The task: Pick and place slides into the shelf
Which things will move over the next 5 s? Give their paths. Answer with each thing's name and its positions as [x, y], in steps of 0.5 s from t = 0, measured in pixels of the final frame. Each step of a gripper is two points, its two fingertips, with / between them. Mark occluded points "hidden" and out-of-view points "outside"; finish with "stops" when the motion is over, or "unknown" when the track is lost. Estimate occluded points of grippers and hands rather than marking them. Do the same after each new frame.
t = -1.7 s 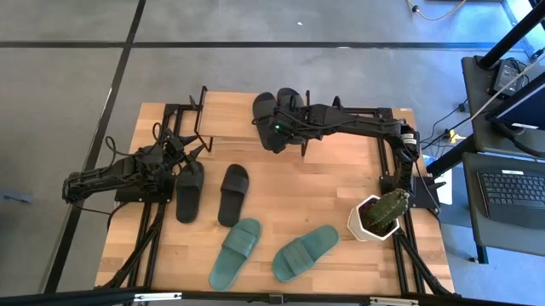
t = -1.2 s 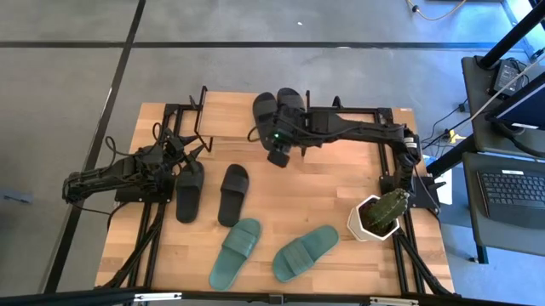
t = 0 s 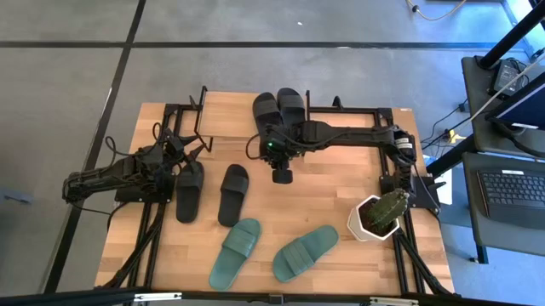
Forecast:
robot's left gripper: [200, 136]/[206, 143] [200, 136]/[206, 143] [200, 136]/[206, 143] [200, 136]/[206, 143] [201, 136]/[206, 143] [201, 136]/[206, 143] [206, 142]/[210, 150] [209, 153]/[209, 163] [224, 160]/[225, 172] [240, 184]/[241, 194] [237, 188]/[238, 196]
robot's right gripper: [270, 163]/[270, 157] [265, 157]/[265, 150] [259, 152]/[259, 145] [266, 163]/[266, 155] [282, 179]/[282, 171] [300, 180]/[299, 173] [311, 177]/[311, 171] [327, 178]/[327, 172] stops

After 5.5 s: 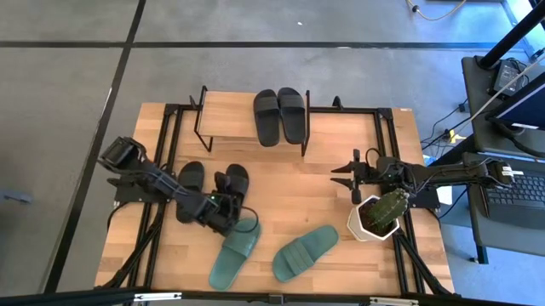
black slide sandal: [233, 195] [234, 194] [237, 195] [235, 157] [229, 120] [238, 115] [240, 114] [244, 116] stops
robot's left gripper: [237, 181]/[237, 188] [237, 182]/[237, 183] [239, 181]/[239, 182] [234, 142]/[234, 142] [223, 108]/[223, 108] [233, 96]/[233, 96] [238, 101]/[238, 101] [242, 102]/[242, 103] stops

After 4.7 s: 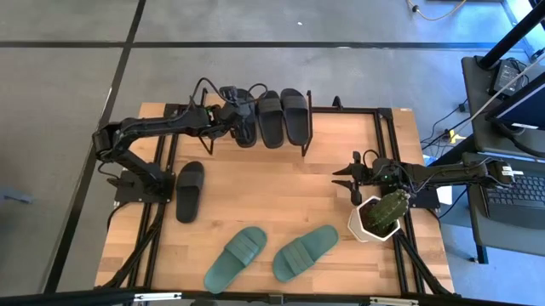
robot's left gripper: [243, 105]/[243, 105] [243, 105]/[243, 105] [243, 105]/[243, 105] [243, 107]/[243, 107] [244, 106]/[244, 110] [245, 106]/[248, 115] [246, 103]/[249, 113] [219, 116]/[223, 125] [220, 120]/[224, 129] [223, 116]/[227, 124] [227, 112]/[231, 121]

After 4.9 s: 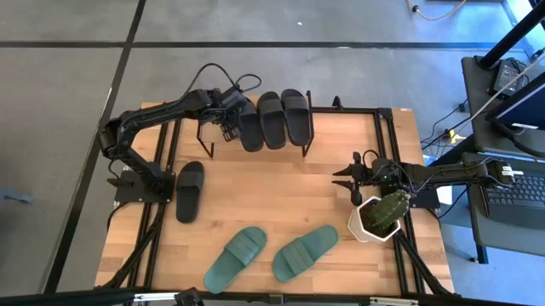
robot's left gripper: [227, 112]/[231, 121] [222, 109]/[226, 118] [224, 128]/[226, 139] [210, 163]/[213, 174] [193, 177]/[198, 186] [192, 182]/[196, 190] [188, 181]/[193, 189] [190, 176]/[195, 184] [192, 176]/[197, 184] [194, 176]/[199, 182] [196, 178]/[196, 179]

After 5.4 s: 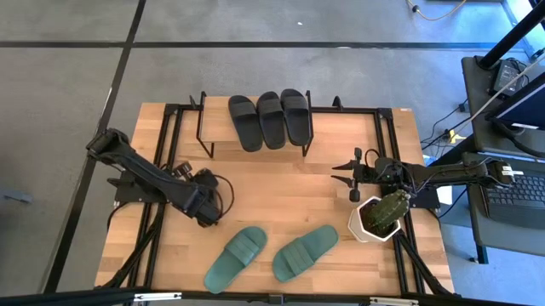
black slide sandal: [205, 197] [227, 168] [220, 126] [221, 125] [223, 121] [224, 117] [226, 115] stops
robot's left gripper: [202, 182]/[202, 182] [223, 149]/[223, 149] [212, 108]/[212, 108] [220, 110]/[220, 111] [226, 106]/[226, 106] [228, 103]/[228, 103] [229, 102]/[229, 102] [230, 101]/[230, 105] [229, 96]/[229, 106] stops

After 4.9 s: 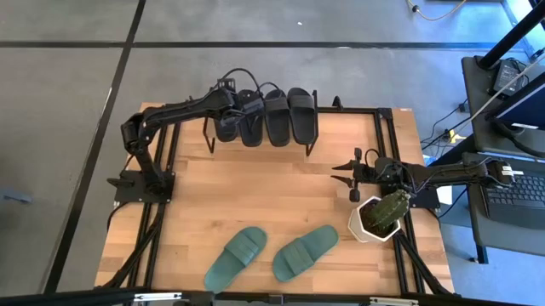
robot's left gripper: [226, 95]/[226, 106] [236, 117]/[238, 128] [233, 119]/[237, 130] [224, 129]/[227, 140] [224, 130]/[227, 140] [225, 135]/[228, 145] [225, 134]/[227, 144] [226, 133]/[226, 143] [229, 132]/[230, 142] [229, 134]/[230, 141] [228, 140]/[228, 141]

